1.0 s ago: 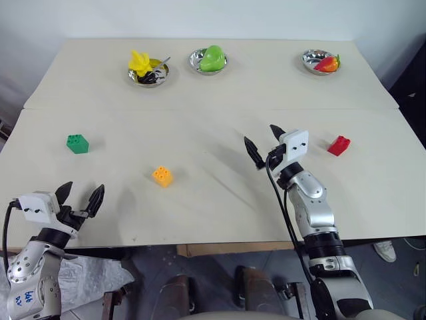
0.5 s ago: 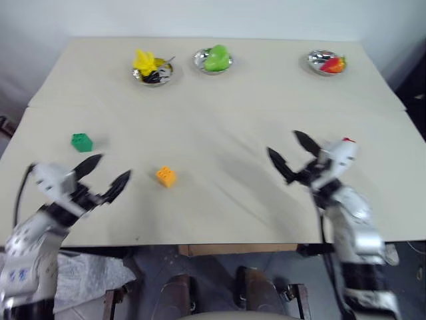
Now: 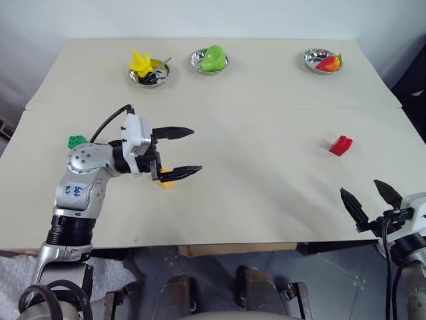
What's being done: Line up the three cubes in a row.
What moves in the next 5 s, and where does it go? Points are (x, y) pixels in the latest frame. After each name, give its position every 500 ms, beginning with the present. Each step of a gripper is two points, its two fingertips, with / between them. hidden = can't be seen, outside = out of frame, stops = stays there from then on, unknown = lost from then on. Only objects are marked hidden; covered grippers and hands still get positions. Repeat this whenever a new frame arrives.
red toy block: (341, 145) (347, 147) (348, 148) (305, 137) (271, 155) (264, 168) (259, 175) (264, 177) stops
green toy block: (79, 145) (84, 142) (83, 142) (80, 143) (79, 144) (78, 144) (79, 144) (85, 141) (81, 142) (91, 132) (154, 136)
left gripper: (194, 132)/(202, 167) (198, 147)/(205, 180) (198, 150)/(205, 182) (189, 146)/(198, 178) (163, 155)/(176, 184) (128, 165)/(147, 190) (59, 190)/(92, 199) (41, 179)/(73, 175) (67, 142)/(89, 140) (82, 136)/(97, 139) (146, 135)/(154, 148)
right gripper: (341, 188)/(374, 180) (337, 132)/(368, 135) (337, 148)/(359, 147) (298, 145)/(312, 139) (272, 164)/(281, 147) (275, 174)/(278, 147) (274, 188)/(274, 155) (257, 195)/(261, 158) (254, 195)/(259, 159) (260, 199)/(267, 163) (281, 205)/(291, 171)

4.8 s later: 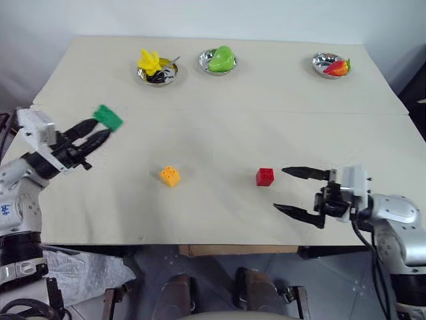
green toy block: (108, 118) (224, 163) (232, 171) (231, 173) (227, 173) (226, 174) (227, 174) (228, 174) (230, 174) (229, 174) (226, 174)
orange toy block: (170, 176) (170, 176) (174, 175) (172, 175) (169, 176) (169, 176) (170, 177) (174, 175) (179, 171) (187, 167) (184, 170)
left gripper: (97, 120)/(111, 131) (218, 157)/(219, 172) (227, 165)/(226, 178) (226, 165)/(226, 179) (219, 146)/(216, 173) (157, 160)/(165, 187) (114, 182)/(134, 205) (132, 181)/(149, 200) (164, 170)/(173, 185) (181, 161)/(185, 177) (175, 160)/(178, 180)
right gripper: (273, 205)/(282, 169) (294, 205)/(304, 173) (293, 205)/(305, 173) (295, 207)/(306, 177) (288, 204)/(297, 173) (268, 203)/(274, 169) (258, 202)/(261, 166) (264, 205)/(268, 169) (273, 210)/(279, 175) (283, 214)/(291, 181) (285, 215)/(293, 181)

